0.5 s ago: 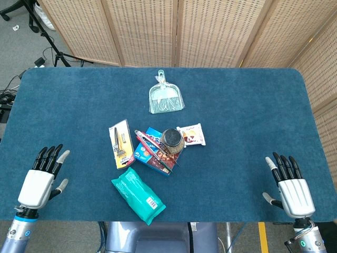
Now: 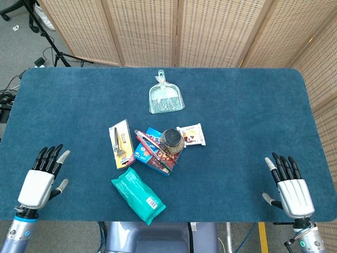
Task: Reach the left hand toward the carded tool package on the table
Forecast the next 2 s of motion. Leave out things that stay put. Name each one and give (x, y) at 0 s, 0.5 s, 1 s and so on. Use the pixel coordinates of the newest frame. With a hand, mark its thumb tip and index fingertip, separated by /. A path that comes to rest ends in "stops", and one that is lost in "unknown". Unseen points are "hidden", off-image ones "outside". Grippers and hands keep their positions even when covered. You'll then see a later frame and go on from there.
left robot hand: (66, 180)/(68, 151) (69, 179)/(72, 150) (81, 171)/(86, 144) (103, 171)/(116, 149) (120, 168)/(135, 149)
right robot hand: (263, 194)/(266, 158) (263, 193)/(266, 158) (264, 193)/(267, 158) (266, 193)/(270, 156) (267, 192)/(272, 155)

